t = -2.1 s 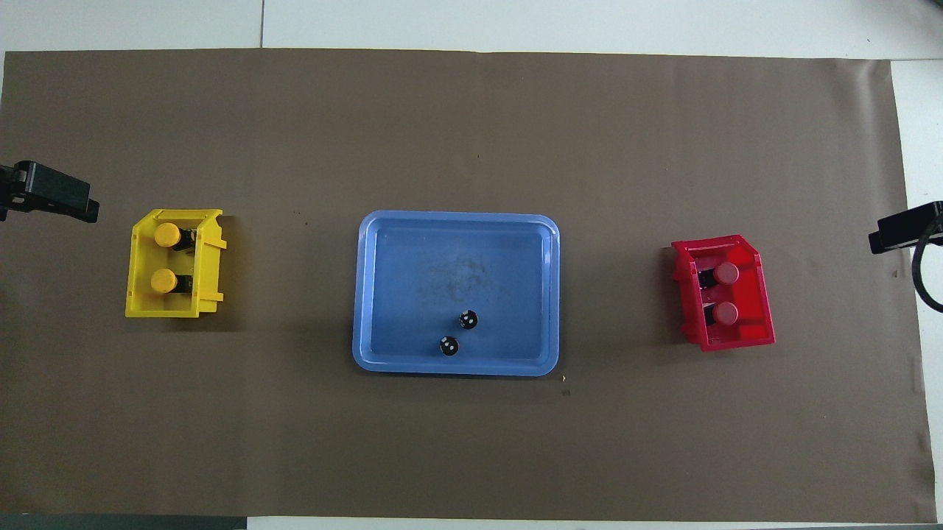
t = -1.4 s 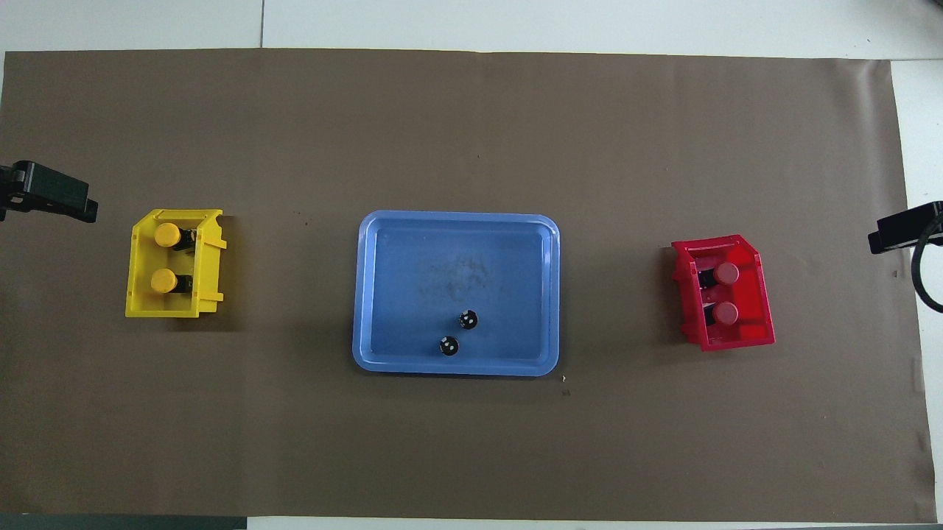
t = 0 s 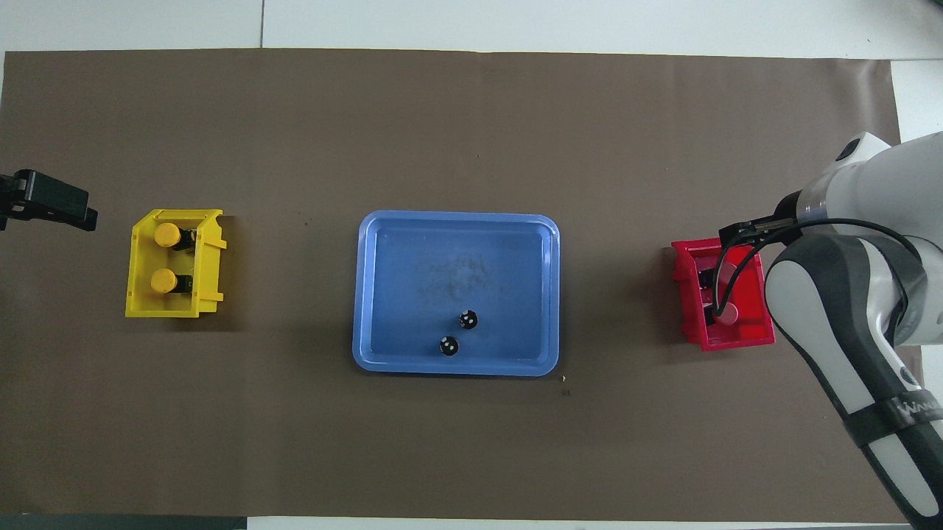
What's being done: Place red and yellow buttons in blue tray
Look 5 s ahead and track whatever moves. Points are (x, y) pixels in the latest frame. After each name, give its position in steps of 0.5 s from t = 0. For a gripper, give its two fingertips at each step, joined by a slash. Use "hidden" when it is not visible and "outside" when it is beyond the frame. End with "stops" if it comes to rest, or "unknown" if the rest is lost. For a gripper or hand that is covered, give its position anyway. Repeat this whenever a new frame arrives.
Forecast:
red button: (722, 274) (722, 274) (722, 274) (722, 274) (722, 274) (722, 274) (739, 262) (684, 238) (548, 233) hidden hidden
robot's left gripper: (86, 219)/(1, 219) (81, 226)/(1, 231) (76, 236)/outside (79, 237)/outside (82, 235)/(3, 241) (89, 234)/(11, 239) (90, 234)/(12, 239) (89, 233)/(12, 239) (85, 230)/(8, 236) (141, 220)/(82, 226) (166, 219)/(120, 224)
robot's right gripper: (772, 233)/(728, 239) (753, 245)/(713, 251) (743, 251)/(704, 256) (742, 259)/(703, 264) (741, 262)/(703, 267) (734, 263)/(708, 266) (743, 253)/(720, 256) (714, 210)/(687, 211) (541, 226)/(515, 223) (488, 249)/(463, 245) (487, 251)/(461, 247)

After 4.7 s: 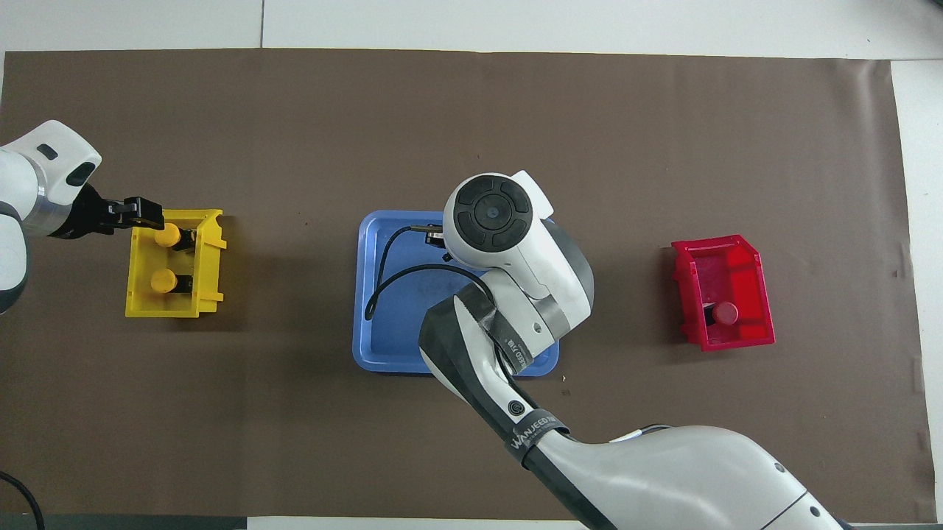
yellow button: (174, 236) (174, 236) (174, 236) (174, 236) (158, 234) (257, 216) (382, 237) (432, 261) stops
robot's left gripper: (155, 220)/(107, 225) (171, 222)/(126, 227) (181, 221)/(137, 227) (181, 229)/(157, 232) (166, 225)/(140, 230) (245, 194)/(218, 200) (396, 224)/(372, 231) (435, 249)/(412, 256) (442, 247)/(409, 258) (368, 232)/(308, 246) (165, 225)/(97, 233)
robot's right gripper: (486, 249)/(462, 245) (493, 250)/(458, 244) (573, 193)/(520, 186) (708, 239)/(652, 244) (769, 280)/(719, 288) (754, 285)/(711, 294) (755, 291)/(713, 300) (756, 293)/(716, 302) (751, 296)/(712, 304) (744, 300)/(708, 307) (736, 302)/(711, 307)

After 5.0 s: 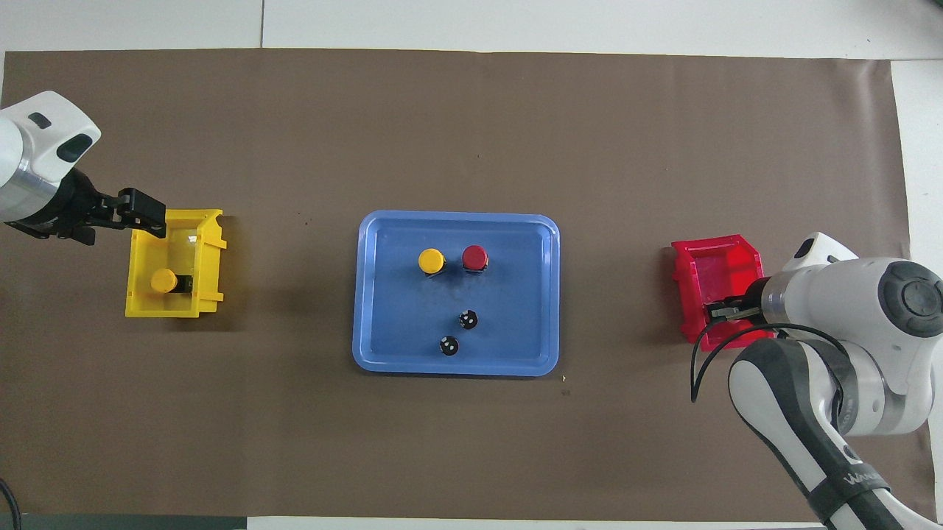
red button: (722, 314) (728, 303) hidden hidden hidden hidden (528, 252) stops
yellow button: (171, 281) (171, 281) (171, 281) (171, 281) (171, 281) (161, 276) (146, 255) (295, 244) (379, 260) (385, 257) (388, 257)
robot's left gripper: (158, 229)/(91, 236) (160, 263)/(113, 266) (169, 268)/(125, 271) (176, 269)/(133, 272) (184, 275)/(142, 278) (169, 277)/(145, 279) (123, 248)/(95, 252) (325, 238)/(299, 247) (384, 254)/(361, 263) (391, 249)/(369, 258) (397, 249)/(375, 258)
robot's right gripper: (735, 302)/(711, 307) (749, 285)/(725, 290) (686, 233)/(659, 235) (551, 246)/(526, 246) (549, 241)/(525, 240) (547, 245)/(520, 245) (601, 211)/(542, 207) (782, 209)/(707, 206) outside/(864, 233) outside/(892, 236) outside/(890, 236)

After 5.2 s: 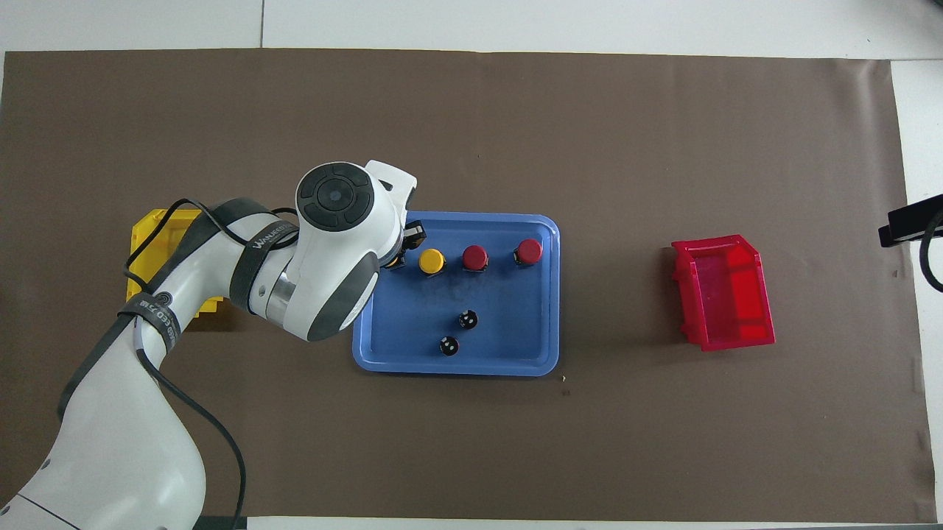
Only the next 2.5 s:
robot's left gripper: (396, 249)/(375, 258) (405, 242)/(360, 261) (367, 225)/(306, 241) (226, 206)/(153, 218) (96, 222)/(13, 223) unknown

